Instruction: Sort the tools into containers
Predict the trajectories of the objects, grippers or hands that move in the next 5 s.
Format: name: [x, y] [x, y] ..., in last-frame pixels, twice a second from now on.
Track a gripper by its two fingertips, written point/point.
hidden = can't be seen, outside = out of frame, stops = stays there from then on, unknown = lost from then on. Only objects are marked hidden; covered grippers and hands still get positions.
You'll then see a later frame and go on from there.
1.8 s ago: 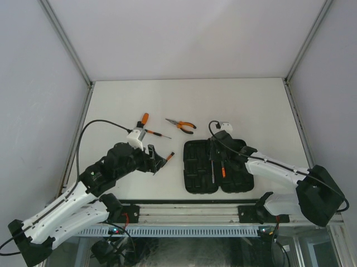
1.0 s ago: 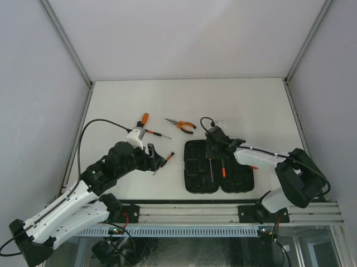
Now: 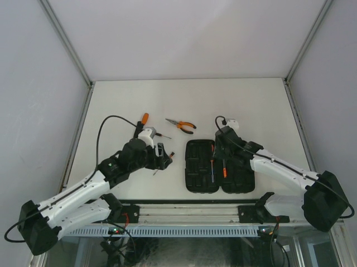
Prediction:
robot's left gripper: [159, 158]/[171, 159] [162, 153]/[175, 153] [159, 147]/[172, 147] [164, 150]/[178, 149] [175, 154]/[185, 154] [182, 156]/[186, 156] [182, 155]/[183, 155] stops
robot's right gripper: [215, 151]/[220, 151] [218, 159]/[222, 159] [214, 157]/[217, 158] [216, 150]/[221, 150] [212, 150]/[216, 150] [209, 150]/[213, 150] [208, 149]/[211, 149] [208, 152]/[210, 151] [208, 155]/[209, 155] stops

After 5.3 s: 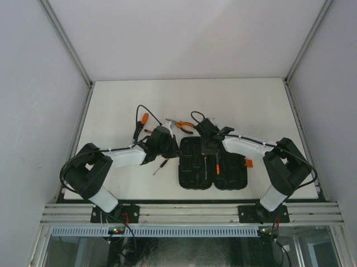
long orange and black screwdriver: [205, 160] [201, 155] [202, 156] [204, 164] [205, 170] stops
slim orange utility knife: [218, 162] [213, 156] [214, 158] [216, 163] stops
robot's left gripper: [181, 154]/[182, 154] [176, 151]/[177, 150] [178, 152]/[179, 152] [176, 165]/[178, 165] [170, 163]/[179, 162] [174, 158]/[182, 157] [193, 158]/[200, 158] [194, 157]/[199, 157] [195, 157]/[200, 157] [197, 156]/[200, 156] [199, 155]/[200, 155]
robot's right gripper: [206, 156]/[206, 156] [202, 151]/[202, 151] [204, 151]/[204, 151] [201, 158]/[201, 158] [202, 162]/[206, 161] [210, 172]/[212, 172] [213, 178]/[215, 178] [212, 179]/[214, 179] [211, 181]/[213, 181] stops

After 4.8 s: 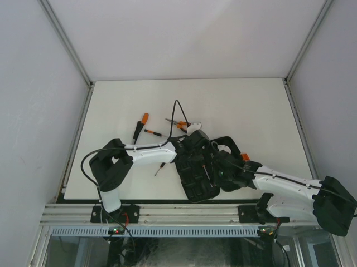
black tool case: [213, 169] [213, 168] [212, 168] [215, 171] [219, 173] [220, 173] [220, 172] [211, 170] stops
long orange and black screwdriver: [205, 169] [205, 167] [204, 166] [206, 169] [211, 172] [213, 172] [213, 172] [204, 170] stops
slim orange utility knife: [216, 165] hidden hidden [219, 168] hidden [224, 169] [224, 169] [215, 166] stops
robot's left gripper: [198, 155]/[200, 155] [200, 155]/[201, 155] [202, 153]/[203, 153] [194, 160]/[195, 160] [181, 160]/[188, 160] [189, 151]/[198, 152] [185, 160]/[192, 161] [177, 159]/[185, 160] [186, 151]/[194, 152] [191, 151]/[199, 152] [192, 153]/[199, 154]
robot's right gripper: [211, 181]/[212, 181] [211, 182]/[212, 182] [208, 182]/[208, 182] [214, 184]/[214, 184] [217, 187]/[218, 187] [217, 183]/[221, 182] [225, 173]/[230, 174] [215, 173]/[218, 173] [220, 168]/[224, 168] [219, 170]/[224, 170] [217, 174]/[221, 173]

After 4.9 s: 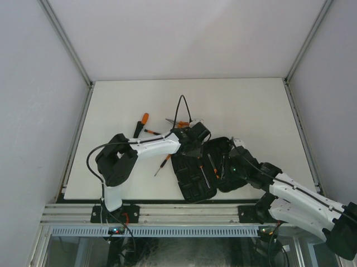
robot's right gripper: [217, 173]/[222, 173] [213, 178]/[216, 177] [208, 183]/[210, 182] [205, 183]/[207, 183] [204, 184]/[206, 184] [204, 185]/[205, 185] [203, 185]/[203, 185] [204, 186]/[204, 186] [193, 185]/[193, 185] [209, 186]/[209, 186] [212, 187]/[212, 187]

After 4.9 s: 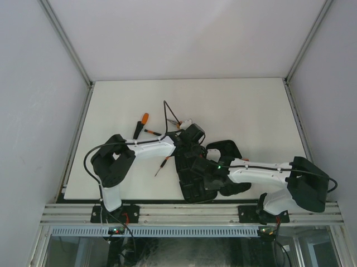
robot's left gripper: [196, 154]/[199, 153] [197, 154]/[199, 154] [196, 156]/[199, 155] [200, 156]/[203, 156] [201, 154]/[204, 153] [194, 155]/[197, 154] [187, 157]/[192, 156] [190, 153]/[195, 152] [189, 156]/[194, 157] stops
robot's right gripper: [212, 187]/[212, 187] [211, 189]/[211, 189] [211, 189]/[211, 189] [211, 189]/[211, 189] [211, 189]/[211, 189] [207, 187]/[213, 186] [212, 180]/[218, 179] [209, 180]/[211, 179] [212, 182]/[213, 182] [210, 183]/[212, 183] [209, 184]/[211, 184]

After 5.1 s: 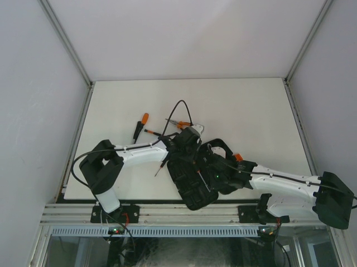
robot's left gripper: [191, 156]/[195, 158] [190, 156]/[195, 158] [187, 155]/[192, 157] [191, 156]/[196, 158] [194, 164]/[198, 165] [195, 165]/[198, 166] [197, 165]/[199, 165] [199, 164]/[200, 164] stops

